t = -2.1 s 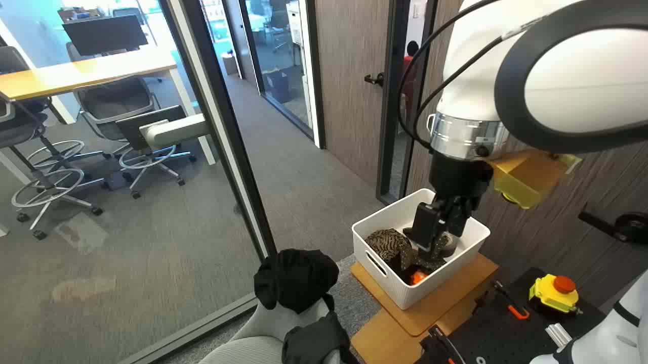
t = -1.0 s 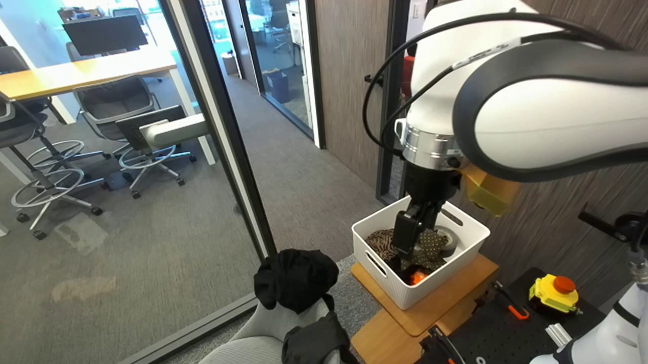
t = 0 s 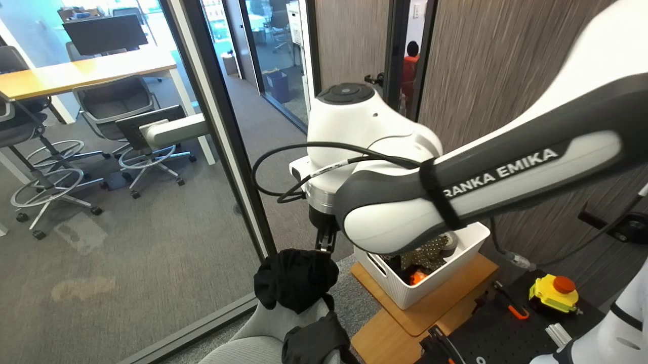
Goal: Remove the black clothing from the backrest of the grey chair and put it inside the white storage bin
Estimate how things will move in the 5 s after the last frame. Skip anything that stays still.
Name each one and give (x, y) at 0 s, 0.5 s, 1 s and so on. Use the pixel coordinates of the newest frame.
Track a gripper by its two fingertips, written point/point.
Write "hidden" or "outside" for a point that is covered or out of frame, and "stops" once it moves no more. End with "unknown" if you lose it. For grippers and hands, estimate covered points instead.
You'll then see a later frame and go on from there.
black clothing: (296, 280) (296, 280) (296, 280) (296, 281) (296, 282) (296, 283) (296, 283) (296, 281) (310, 279) (346, 277) (379, 266)
gripper: (329, 233)/(323, 268) (314, 253)/(314, 286) (301, 260)/(304, 290) (291, 271)/(294, 300) (297, 278)/(300, 306) (300, 279)/(305, 307) (303, 277)/(306, 297) (304, 284)/(305, 290) (311, 280)/(312, 285) (346, 253)/(346, 257) (384, 216)/(384, 221)

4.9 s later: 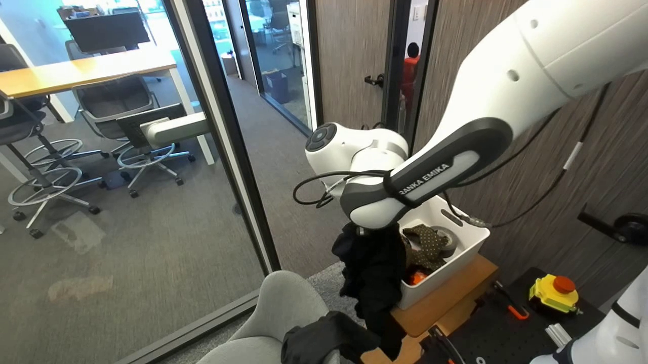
black clothing: (373, 275) (396, 242) (437, 211) (452, 228) (451, 240) (445, 247) (441, 250) (438, 252) stops
gripper: (374, 226)/(374, 231) (417, 177)/(415, 182) (488, 131)/(484, 135) (516, 152)/(511, 156) (493, 182)/(489, 185) (473, 184)/(469, 187) (456, 198)/(453, 200) (450, 217)/(447, 221) (452, 218)/(441, 227) (469, 211)/(449, 225) (489, 208)/(464, 222)

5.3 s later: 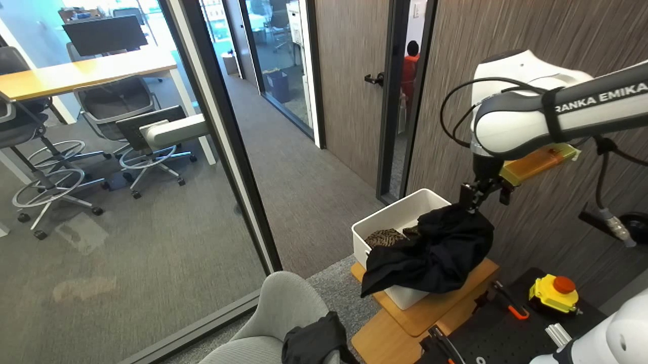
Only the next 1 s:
gripper: (504, 203)/(475, 218) (537, 190)/(501, 206) (595, 199)/(552, 216)

